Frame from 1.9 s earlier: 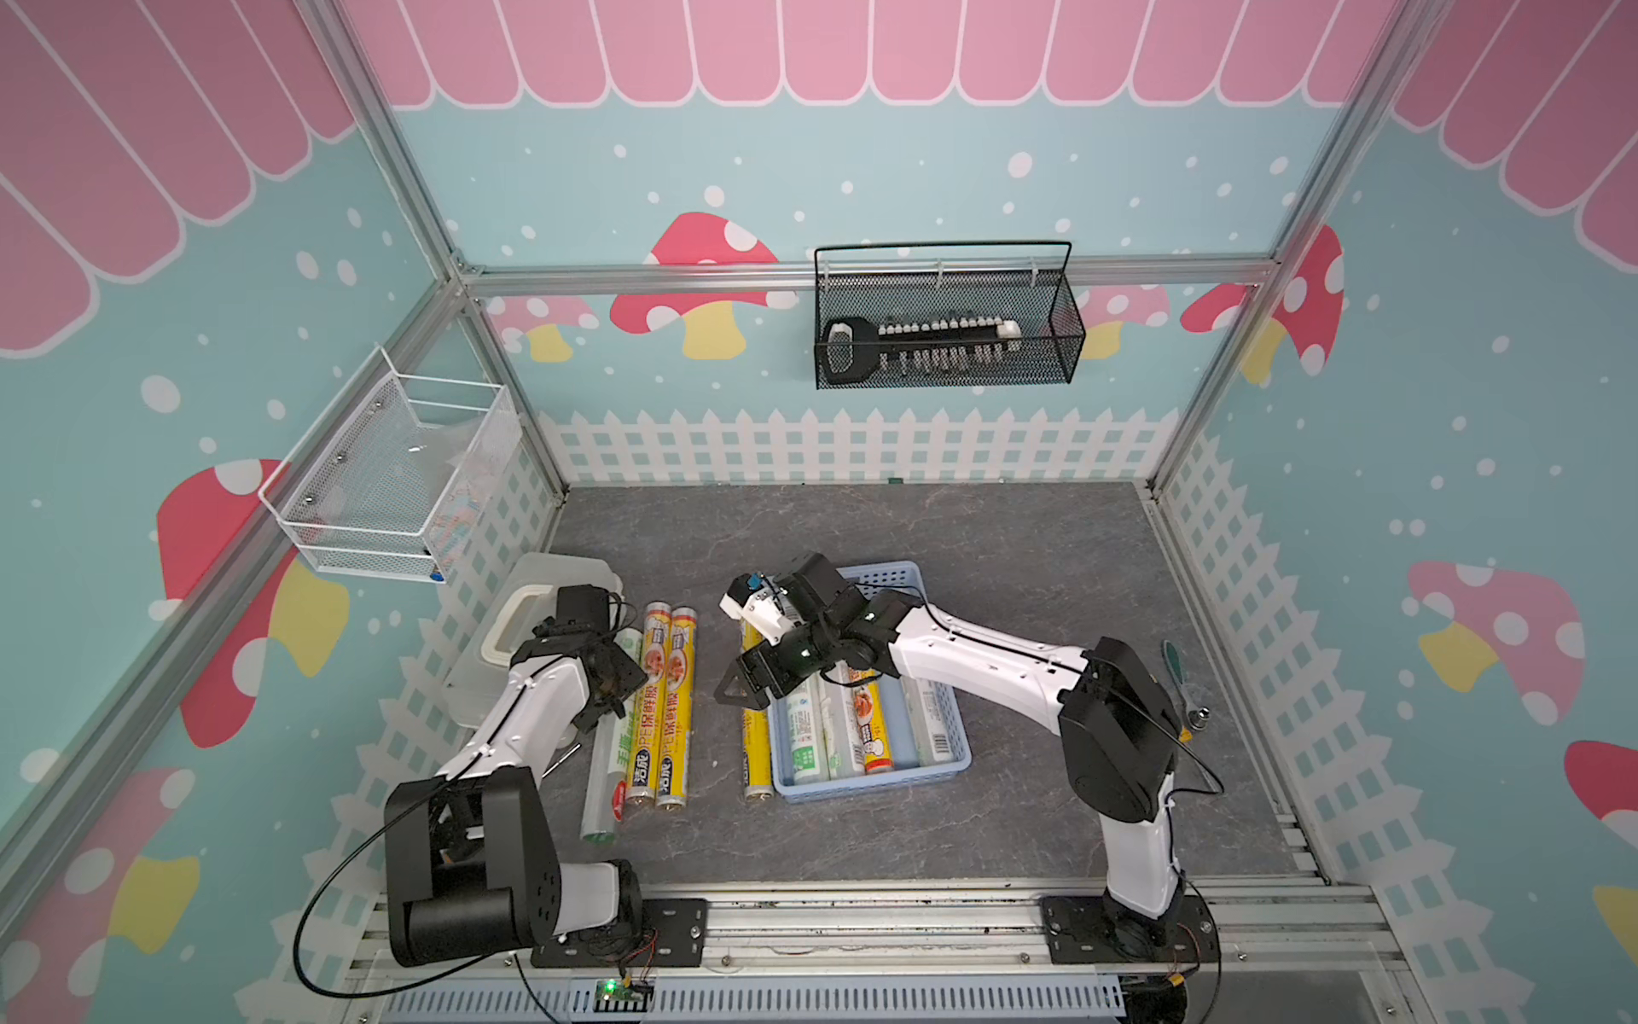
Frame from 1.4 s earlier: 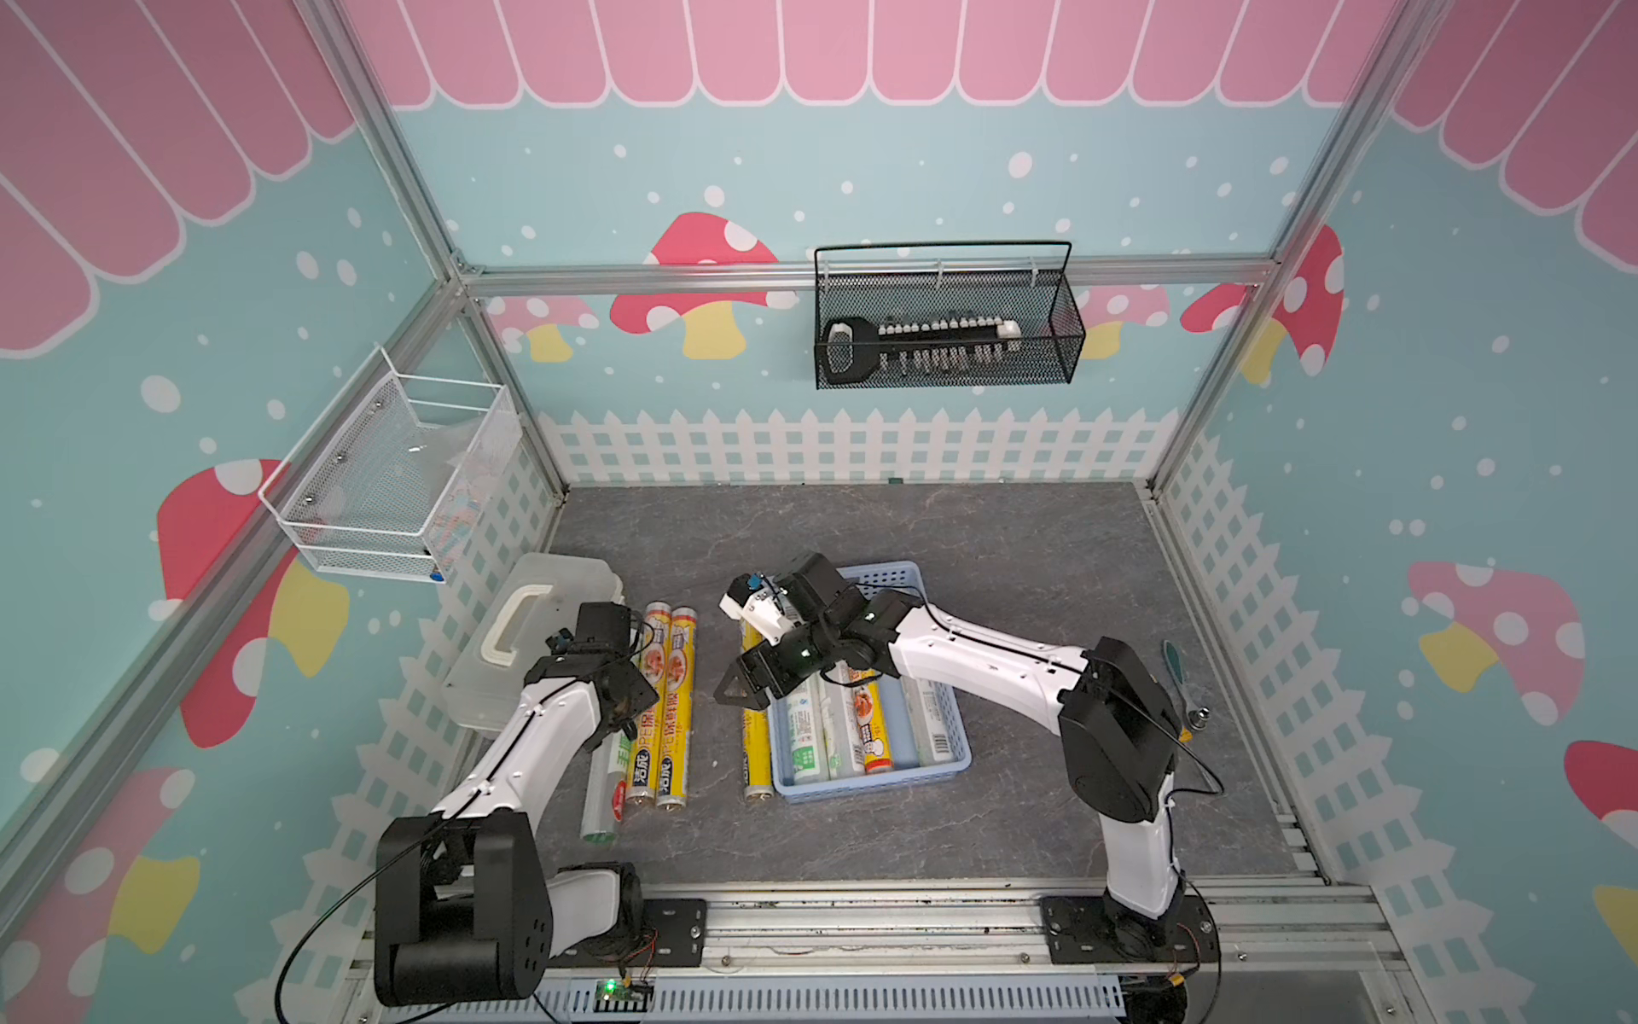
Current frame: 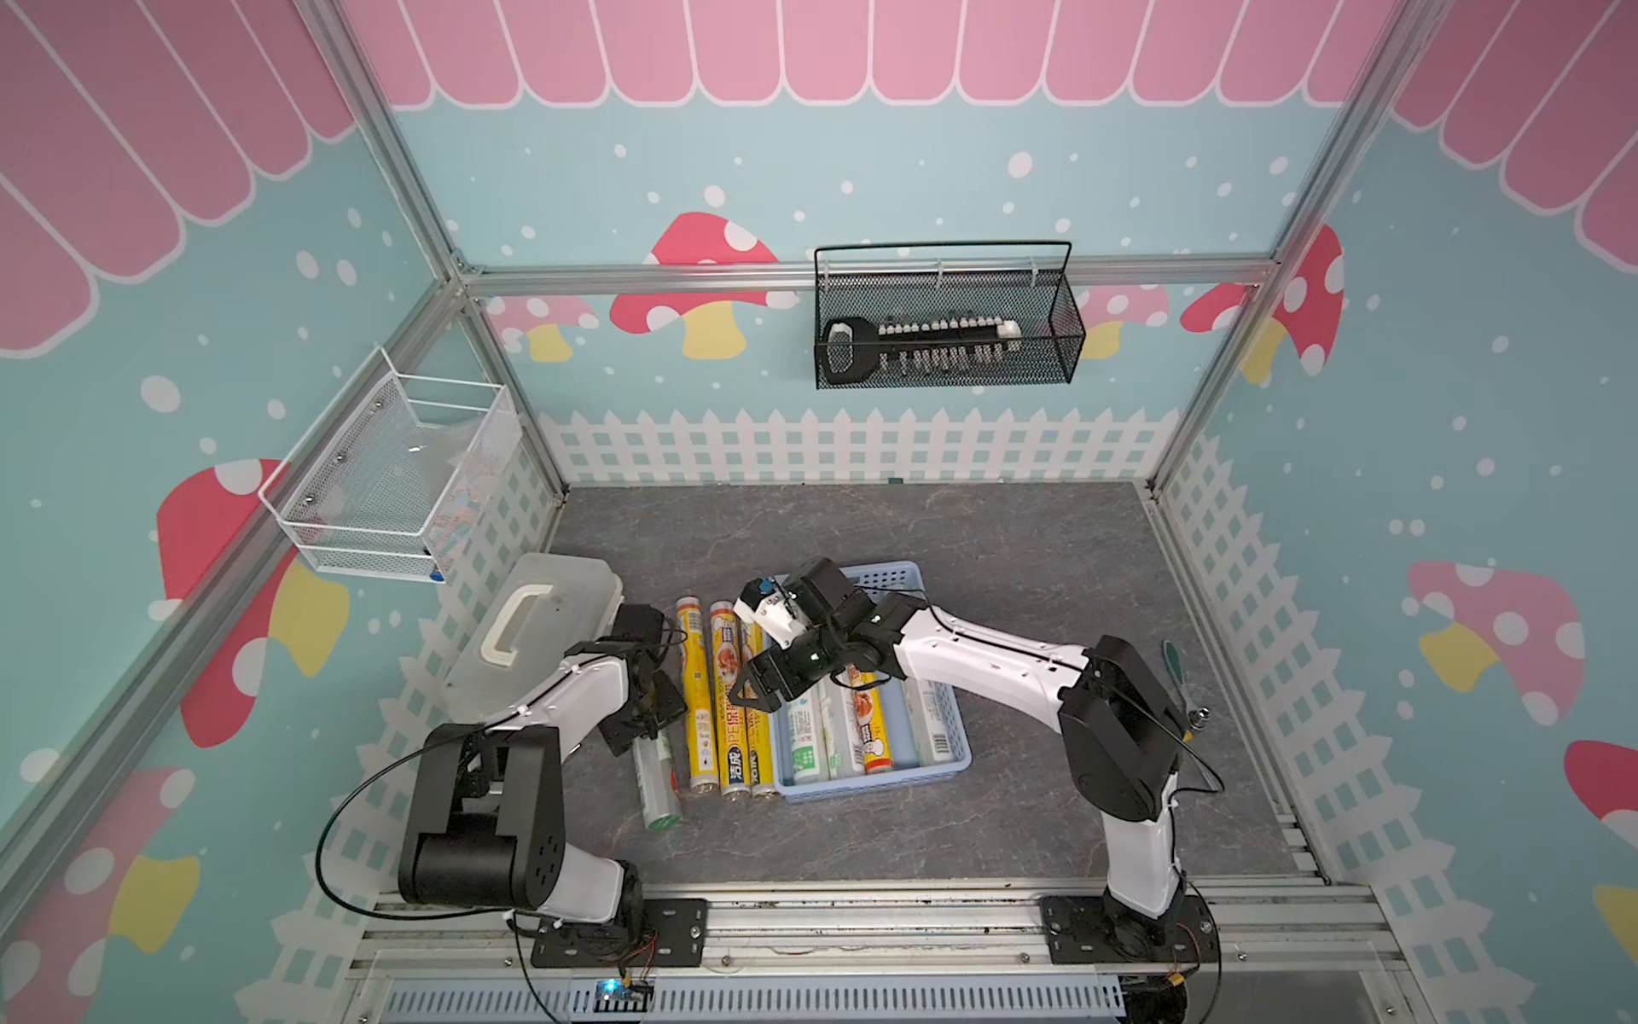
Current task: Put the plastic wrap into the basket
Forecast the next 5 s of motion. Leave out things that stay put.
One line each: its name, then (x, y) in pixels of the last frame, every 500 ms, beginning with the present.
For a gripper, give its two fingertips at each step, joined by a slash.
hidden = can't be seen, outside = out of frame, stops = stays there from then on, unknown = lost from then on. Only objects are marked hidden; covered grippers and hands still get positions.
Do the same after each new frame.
clear and green plastic wrap roll: (645, 724) (654, 710) (668, 692) (699, 650) (805, 629) (870, 641) (891, 662) stops
robot's left gripper: (631, 739)/(669, 716) (639, 731)/(669, 716) (651, 681)/(682, 668) (697, 654)/(725, 641) (806, 625)/(832, 615) (870, 644)/(897, 634) (878, 659)/(905, 648) (882, 664)/(909, 653) (881, 665)/(909, 655) (874, 666)/(909, 653) (857, 633)/(892, 623)
robot's right gripper: (733, 697)/(768, 672) (733, 697)/(768, 672) (731, 698)/(767, 675) (764, 678)/(805, 658) (851, 640)/(898, 632) (905, 641)/(957, 642) (919, 644)/(973, 647) (915, 651)/(969, 654) (915, 654)/(969, 657) (915, 654)/(969, 657) (904, 643)/(953, 645)

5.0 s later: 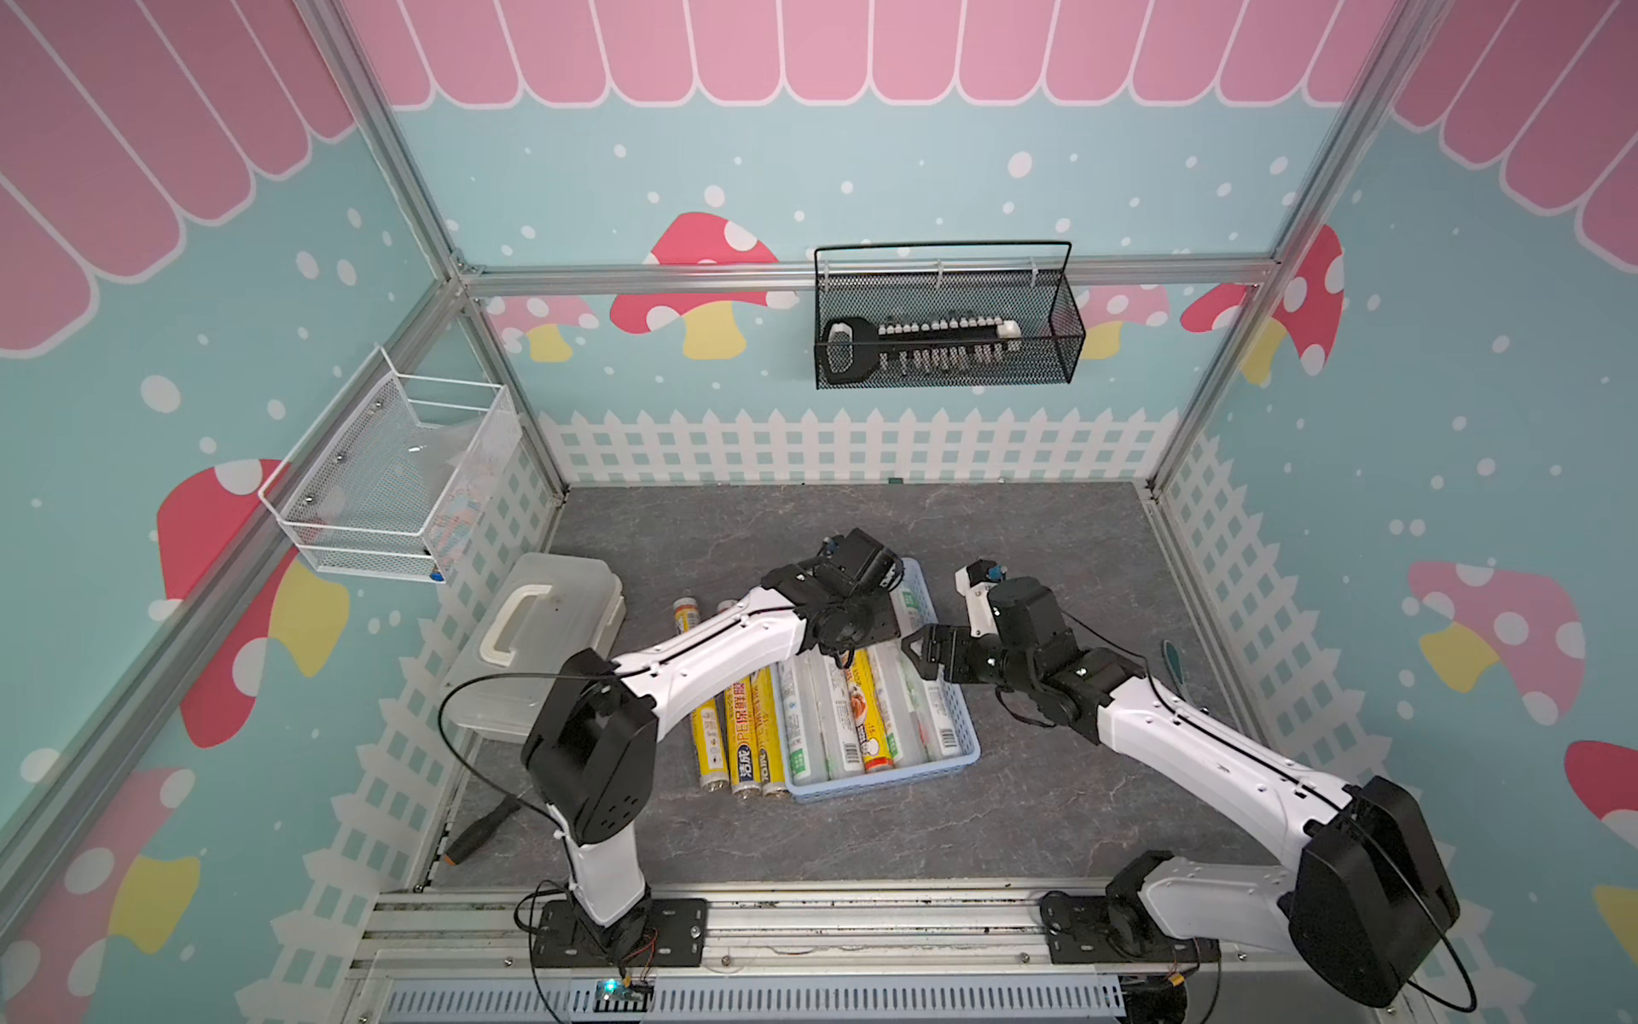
yellow plastic wrap roll: (701, 691) (701, 691) (701, 691) (701, 691) (701, 691) (699, 691) (702, 677) (721, 633) (833, 622) (889, 642) (896, 655)
robot's left gripper: (857, 633)/(892, 623) (757, 626)/(792, 611) (656, 679)/(687, 651) (668, 695)/(703, 667) (676, 695)/(712, 671) (677, 698)/(715, 683) (675, 693)/(698, 684) (690, 630)/(714, 619) (832, 619)/(855, 611) (885, 639)/(906, 631) (896, 654)/(917, 646)
robot's right gripper: (904, 643)/(953, 645) (838, 634)/(877, 627) (761, 671)/(800, 647) (743, 687)/(786, 657) (745, 690)/(790, 659) (749, 693)/(794, 662) (753, 691)/(798, 659) (794, 659)/(847, 629) (895, 639)/(951, 635) (920, 651)/(976, 655) (922, 650)/(977, 655)

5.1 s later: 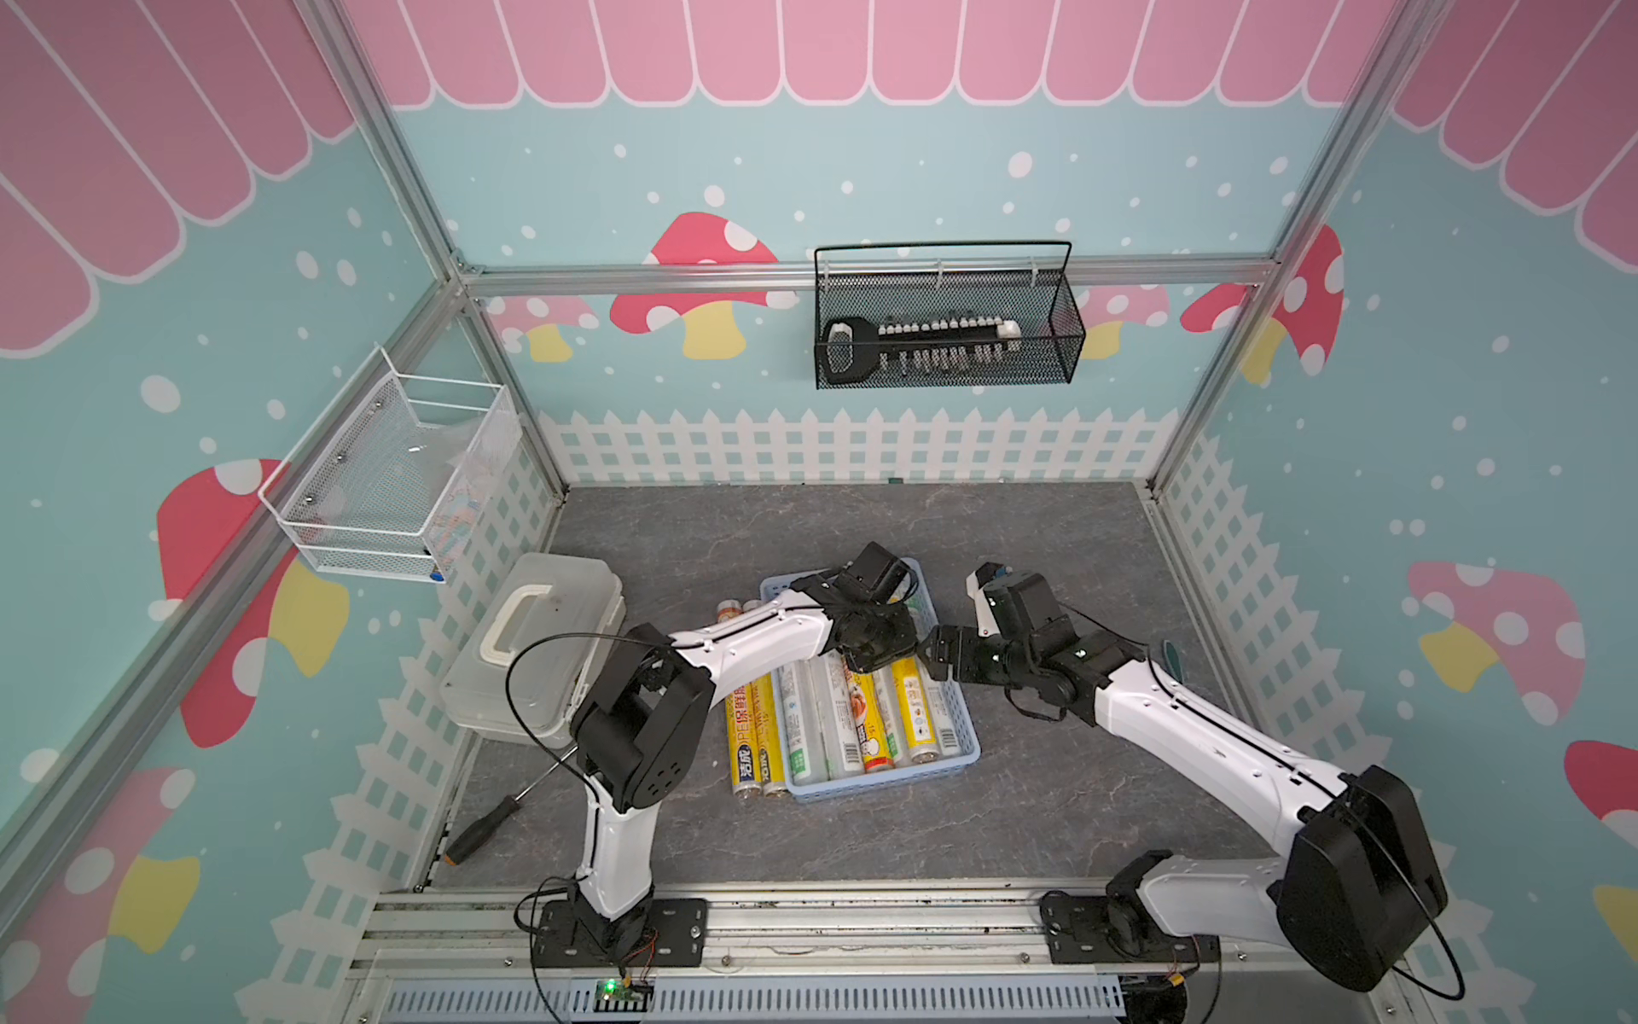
yellow plastic wrap roll: (737, 696) (737, 696) (737, 696) (737, 696) (737, 696) (737, 696) (737, 696) (733, 698) (716, 703) (712, 685) (754, 635)
robot's left gripper: (896, 657)/(918, 648) (893, 658)/(923, 645) (882, 643)/(914, 630) (804, 630)/(837, 616) (692, 662)/(723, 638) (697, 699)/(730, 674) (707, 697)/(742, 676) (702, 698)/(742, 684) (696, 708)/(731, 698) (698, 685)/(720, 677) (754, 624)/(776, 616)
robot's right gripper: (921, 650)/(976, 655) (922, 657)/(977, 662) (917, 649)/(970, 653) (878, 643)/(924, 639) (788, 659)/(836, 638) (771, 681)/(823, 652) (771, 677)/(825, 648) (776, 685)/(830, 656) (778, 684)/(831, 655) (786, 684)/(840, 654) (820, 656)/(879, 628)

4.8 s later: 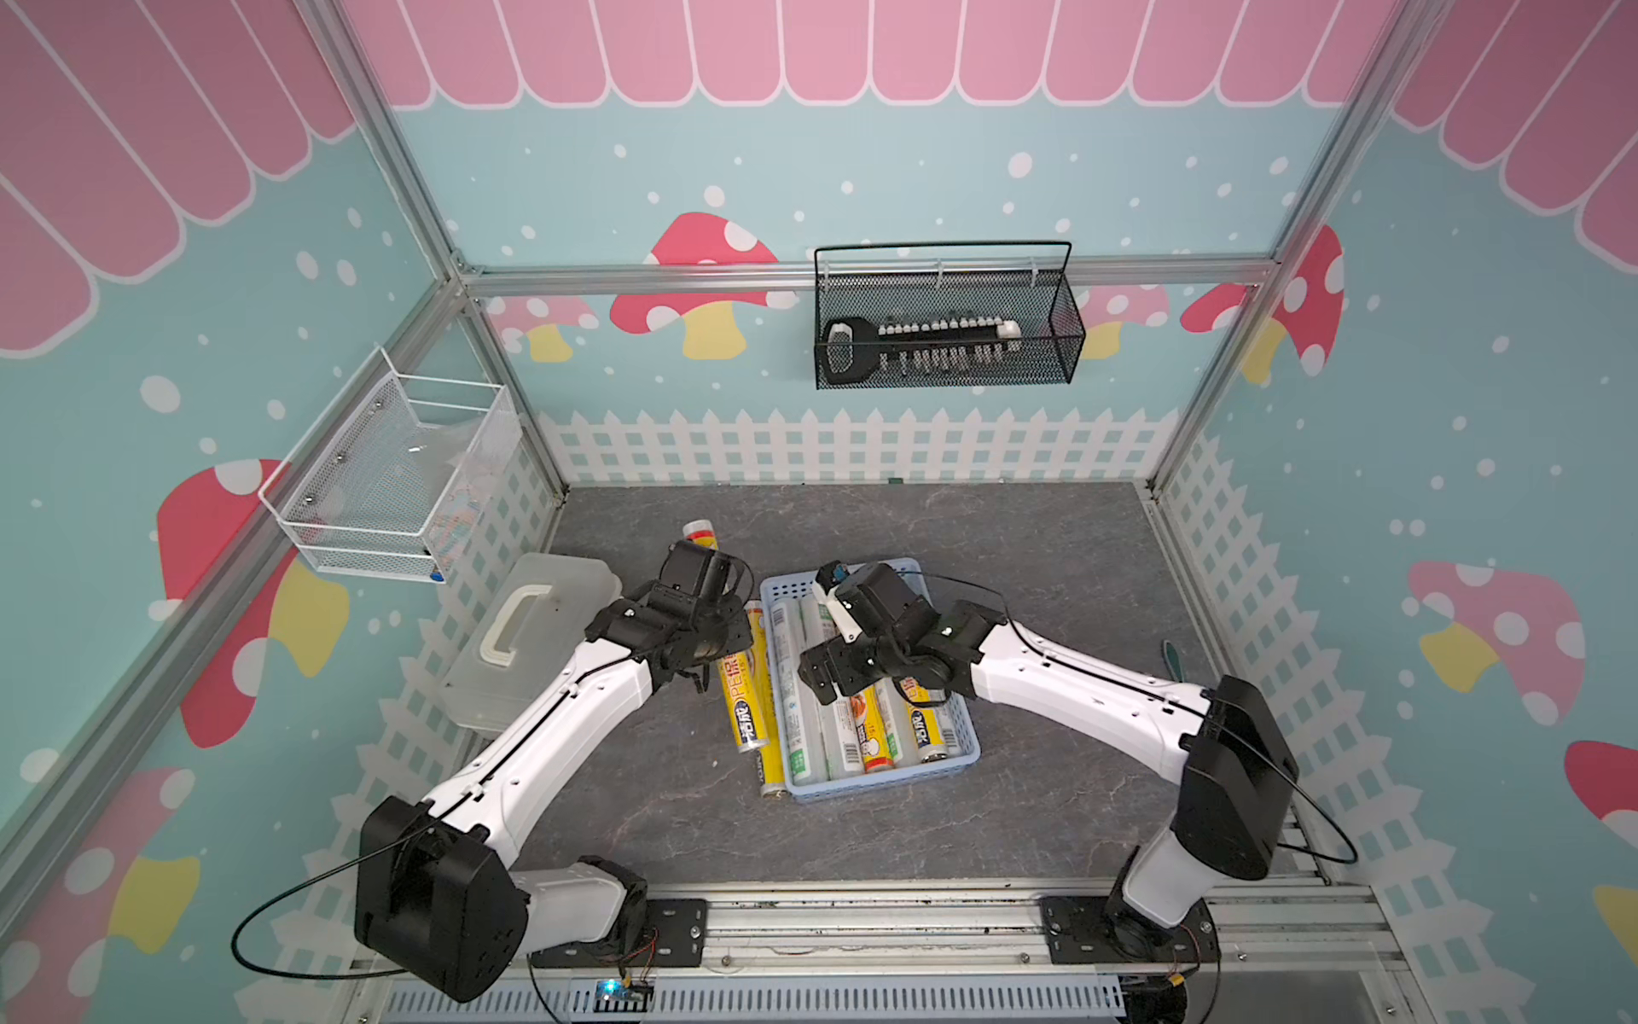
yellow plastic wrap roll: (724, 635) (800, 635) (860, 640) (872, 659) stops
robot's left gripper: (718, 634)/(740, 626) (808, 624)/(829, 616) (859, 638)/(879, 631) (868, 658)/(888, 651) (864, 670)/(893, 657) (858, 663)/(891, 649) (830, 629)/(868, 616) (733, 639)/(765, 621) (694, 683)/(722, 660) (707, 692)/(737, 665) (729, 705)/(761, 677)
robot's right gripper: (802, 673)/(859, 642) (859, 640)/(919, 625) (902, 645)/(961, 644) (903, 644)/(962, 642) (899, 650)/(957, 647) (900, 649)/(957, 647) (891, 638)/(947, 635) (849, 639)/(903, 630) (793, 648)/(846, 627) (793, 662)/(845, 639) (794, 663)/(846, 639)

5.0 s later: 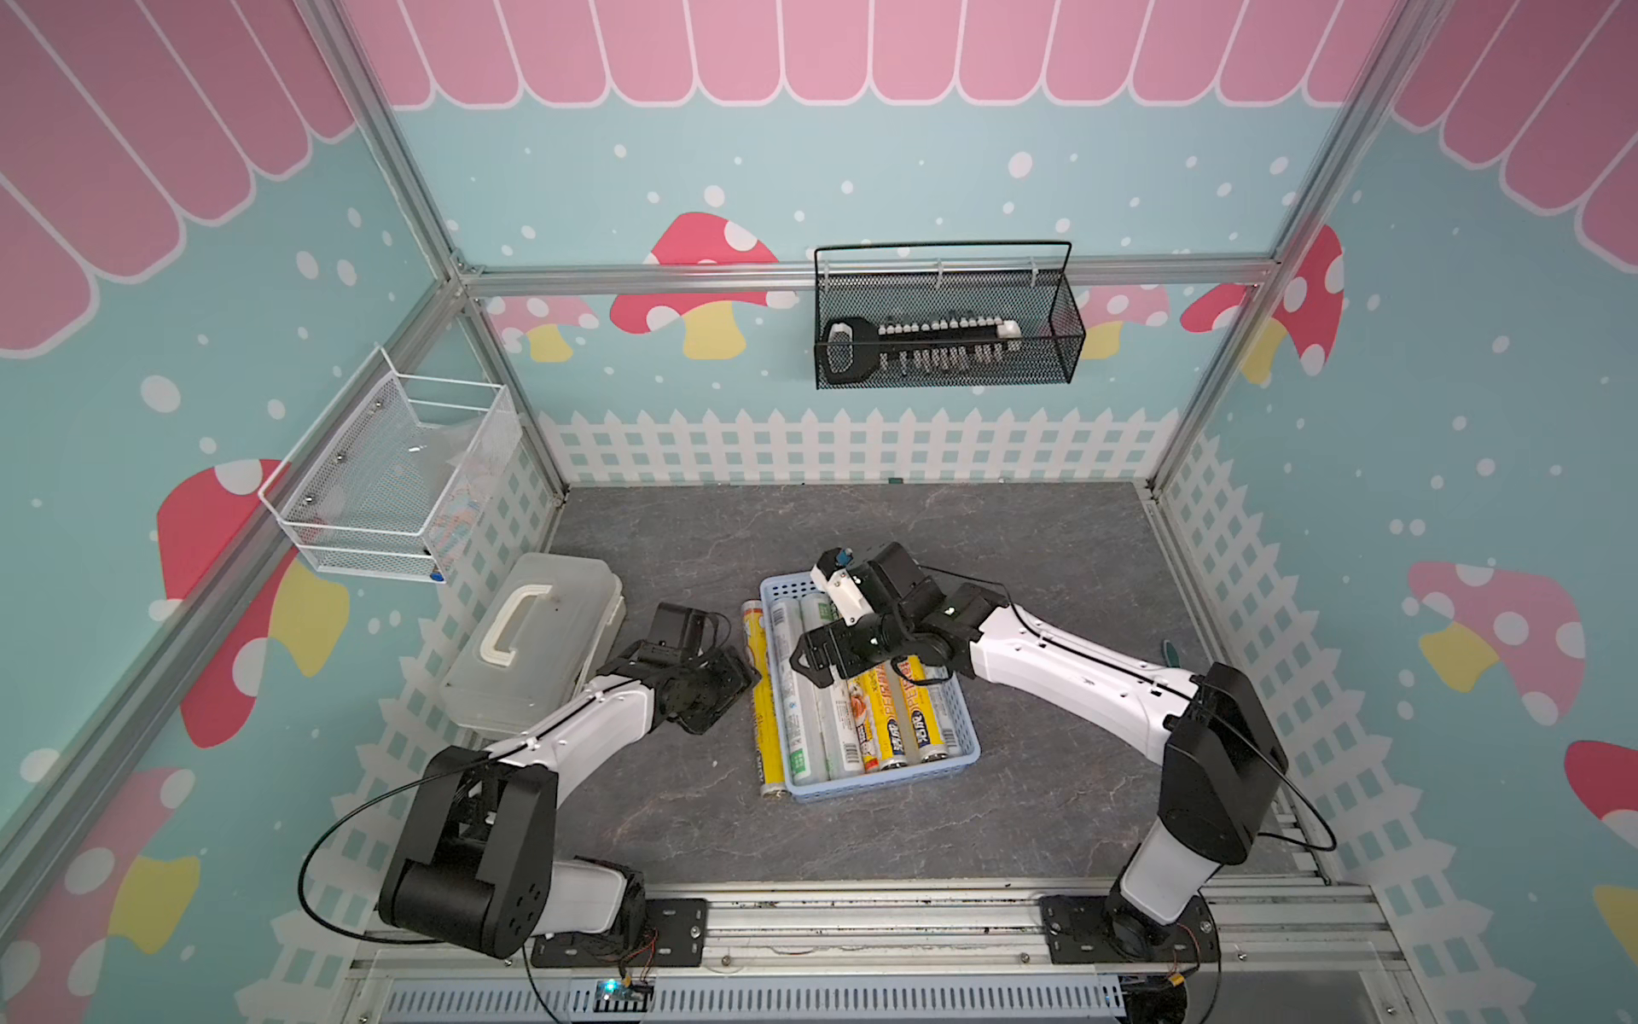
yellow plastic wrap roll: (763, 696) (759, 698) (749, 704) (745, 707) (735, 711) (721, 667) (778, 634) (828, 648) (843, 668) stops
robot's left gripper: (728, 706)/(759, 677) (736, 703)/(771, 679) (722, 713)/(759, 695) (722, 718)/(760, 701) (723, 719)/(748, 709) (707, 673)/(729, 663) (789, 629)/(810, 622) (830, 655)/(849, 648) (838, 675)/(858, 667) (827, 683)/(857, 671) (807, 645)/(840, 635)
robot's right gripper: (794, 663)/(846, 639) (795, 666)/(848, 643) (795, 669)/(847, 645) (784, 662)/(835, 637) (798, 672)/(851, 648) (814, 665)/(869, 641) (857, 643)/(918, 623) (879, 642)/(942, 632) (878, 646)/(940, 637) (876, 649)/(938, 639) (903, 629)/(968, 619)

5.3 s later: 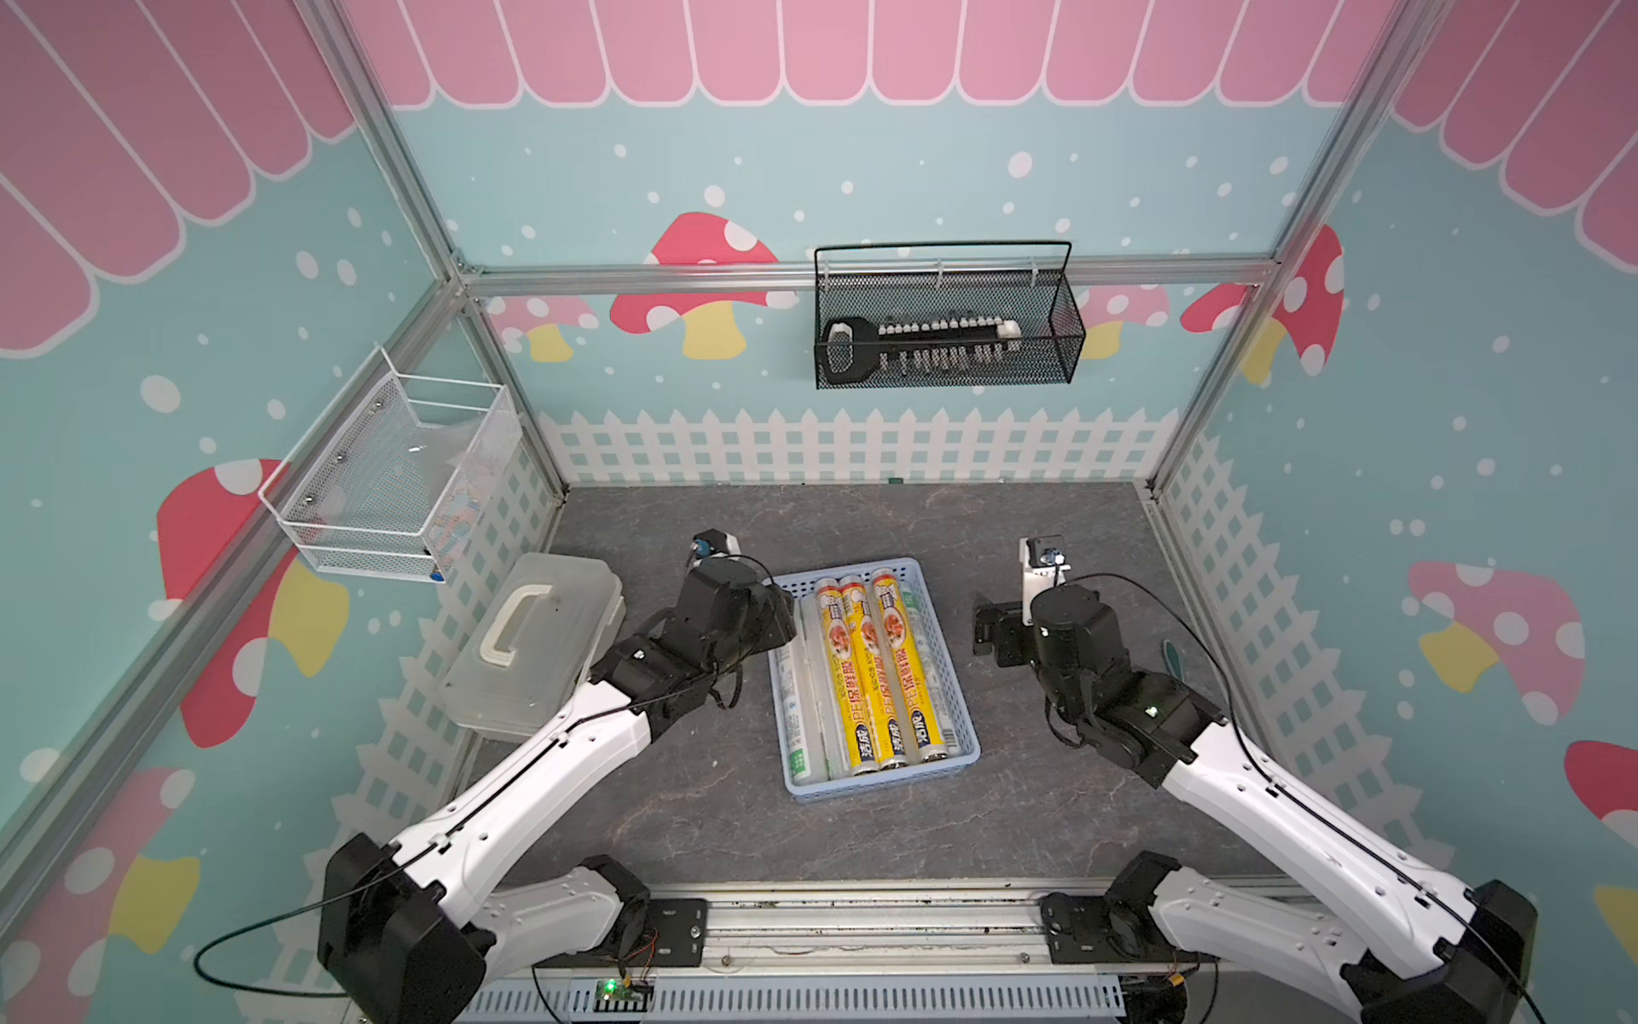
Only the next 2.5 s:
robot's left gripper: (753, 610)/(790, 599) (640, 607)/(705, 584) (606, 637)/(673, 622) (630, 617)/(693, 612) (623, 610)/(684, 602) (626, 607)/(687, 600)
robot's right gripper: (976, 596)/(1052, 587) (1061, 612)/(1139, 606) (1074, 638)/(1145, 635) (1056, 621)/(1122, 616) (1039, 625)/(1102, 616) (1040, 624)/(1104, 616)

